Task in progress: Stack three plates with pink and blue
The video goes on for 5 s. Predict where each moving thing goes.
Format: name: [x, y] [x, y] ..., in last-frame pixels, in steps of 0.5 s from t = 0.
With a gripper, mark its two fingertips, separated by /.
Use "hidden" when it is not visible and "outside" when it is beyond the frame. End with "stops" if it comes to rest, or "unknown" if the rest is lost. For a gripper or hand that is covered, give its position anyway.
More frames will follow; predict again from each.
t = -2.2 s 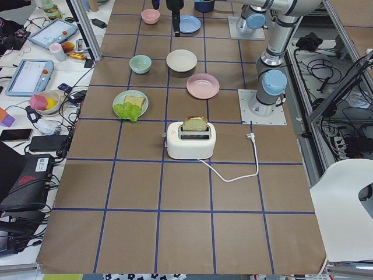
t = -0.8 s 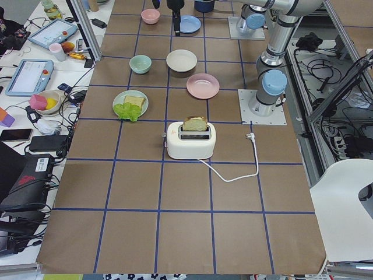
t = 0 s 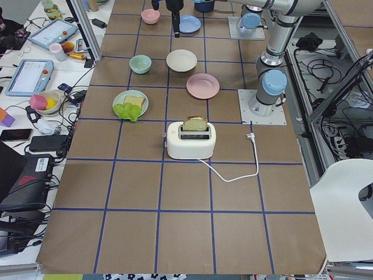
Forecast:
pink plate: [203, 86] [203, 86] [203, 86] [203, 86] [203, 86] [203, 86] [203, 86] [203, 86] [202, 86] [201, 86] [194, 77]
robot's left gripper: [178, 38]/[177, 26] [178, 38]/[177, 26] [178, 38]/[177, 26] [181, 40]/[180, 29] [189, 54]/[188, 43] [198, 66]/[197, 56] [204, 75]/[202, 65] [203, 79]/[202, 72] [204, 79]/[203, 75] [201, 76]/[201, 76] [193, 67]/[193, 66]
robot's right gripper: [185, 0]/outside [186, 4]/outside [187, 7]/[188, 1] [187, 7]/[188, 1] [186, 9]/[186, 2] [185, 13]/[185, 7] [186, 17]/[186, 12] [187, 19]/[187, 15] [188, 20]/[188, 17] stops

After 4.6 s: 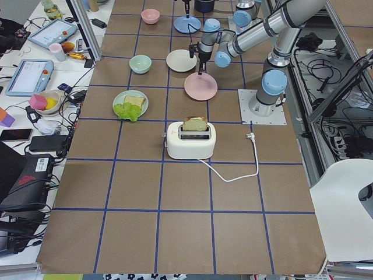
pink plate: [200, 86] [192, 74] [188, 63] [186, 52] [184, 55] [181, 59] stops
blue plate: [187, 24] [187, 24] [188, 23] [188, 23] [188, 22] [188, 21] [188, 20] [188, 20] [187, 24] [184, 34] [182, 41]
robot's left gripper: [200, 75]/[200, 74] [191, 63]/[191, 62] [188, 47]/[188, 46] [186, 40]/[186, 39] [182, 41]/[182, 40] [182, 45]/[182, 44] [179, 45]/[178, 37] [178, 39]/[180, 30] [182, 37]/[183, 26] [184, 39]/[182, 27] [182, 40]/[180, 29]
robot's right gripper: [188, 19]/[188, 19] [188, 18]/[188, 17] [188, 15]/[188, 15] [188, 15]/[188, 14] [189, 12]/[189, 12] [189, 9]/[189, 9] [189, 9]/[189, 8] [190, 10]/[190, 10] [188, 16]/[188, 15] [187, 23]/[187, 23] [186, 35]/[186, 35]

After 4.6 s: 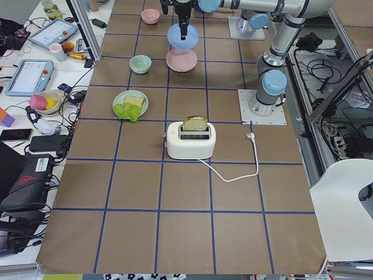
blue plate: [183, 37] [182, 42] [181, 48] [181, 52] [181, 54] [181, 56] stops
robot's right gripper: [187, 27]/[187, 26] [186, 37]/[186, 37] [186, 41]/[186, 41] [183, 44]/[184, 44] [182, 45]/[183, 44] [182, 46]/[182, 45] [179, 45]/[180, 41] [176, 30]/[178, 23] [182, 9]/[182, 1] outside outside

